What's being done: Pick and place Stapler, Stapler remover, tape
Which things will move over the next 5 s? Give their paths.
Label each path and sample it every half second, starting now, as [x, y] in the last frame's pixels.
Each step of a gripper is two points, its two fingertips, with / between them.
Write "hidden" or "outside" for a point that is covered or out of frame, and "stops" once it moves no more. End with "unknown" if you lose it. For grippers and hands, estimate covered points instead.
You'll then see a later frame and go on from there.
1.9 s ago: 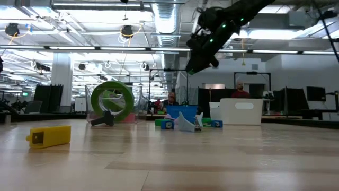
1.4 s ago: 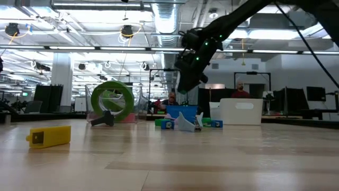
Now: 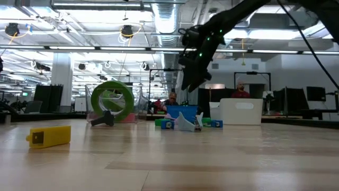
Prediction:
robot's right gripper: [182, 89]/[188, 92] [190, 75]/[193, 79] [192, 71]/[190, 75] [202, 81]/[195, 86] [210, 79]/[202, 84] [204, 81]/[197, 85] [228, 83]/[219, 85] [240, 75]/[231, 77] [241, 75]/[232, 77] [239, 79]/[229, 78] [236, 85]/[222, 84]

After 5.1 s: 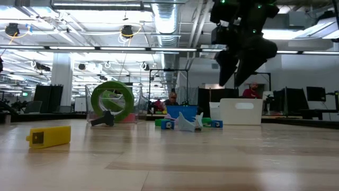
blue mini stapler: [215, 124] [215, 124] [215, 124] [215, 124] [215, 124] [215, 124] [215, 124] [205, 124] stops
green mini stapler: [206, 122] [206, 122] [206, 122] [206, 122] [206, 122] [206, 122] [206, 122] [163, 123] stops
blue mini stapler: [168, 125] [168, 125] [168, 125] [168, 125] [168, 125] [168, 125] [168, 125] [161, 126] stops
green mini stapler: [162, 123] [162, 123] [162, 123] [162, 123] [162, 123] [162, 123] [162, 123] [155, 124] stops
robot's right gripper: [235, 86]/[220, 86] [232, 109]/[217, 107] [216, 115]/[204, 112] [219, 122]/[208, 119] [222, 127]/[210, 123] [219, 126]/[209, 123] [220, 126]/[213, 124] [218, 125]/[214, 124] [220, 124]/[215, 122] [217, 101]/[209, 101] [204, 89]/[198, 91]

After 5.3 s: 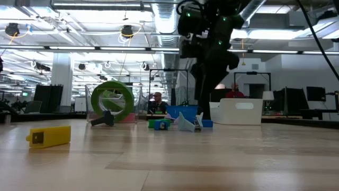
blue mini stapler: [205, 124] [205, 124] [205, 124] [205, 124] [204, 120] [201, 100] [199, 81] [194, 65] [187, 62] [182, 79] [179, 86]
robot's right gripper: [202, 98]/[196, 99] [207, 109]/[201, 108] [207, 123]/[201, 120] [210, 127]/[204, 125] [208, 126]/[206, 126] [206, 111]/[204, 111] [202, 82]/[200, 83] [196, 68]/[195, 68] [187, 60]/[188, 60] [181, 82]/[183, 82] [179, 89]/[181, 88]

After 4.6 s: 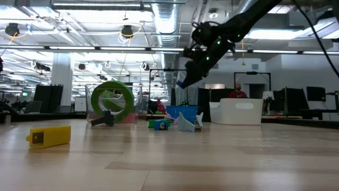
robot's right gripper: [181, 87]/[182, 86] [179, 88]/[181, 88] [181, 91]/[184, 90] [183, 90]/[186, 89] [186, 70]/[187, 70] [193, 62]/[190, 66] [205, 63]/[203, 71] [199, 87]/[205, 94] [201, 112]/[207, 115] [199, 111]/[203, 114] [197, 115]/[204, 120]

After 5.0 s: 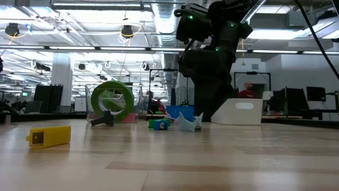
light blue staple remover: [189, 123] [189, 123] [197, 124] [199, 123] [194, 94] [196, 73] [207, 77] [219, 83] [228, 86] hidden hidden
robot's right gripper: [197, 115]/[204, 120] [199, 116]/[203, 119] [200, 117]/[201, 117] [201, 117]/[201, 117] [197, 87]/[197, 87] [199, 66]/[199, 66] [210, 71]/[210, 71] [222, 79]/[222, 79] [232, 83]/[232, 83] stops

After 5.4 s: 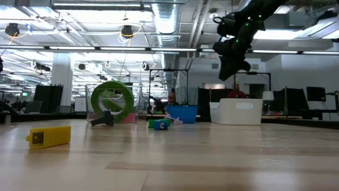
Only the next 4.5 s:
robot's right gripper: [219, 79]/[222, 80] [209, 70]/[210, 72] [210, 62]/[210, 65] [208, 60]/[209, 63] [211, 54]/[208, 57] [213, 57]/[205, 56] [221, 51]/[213, 52] [204, 57]/[199, 59] [197, 79]/[195, 82] [179, 81]/[181, 86]

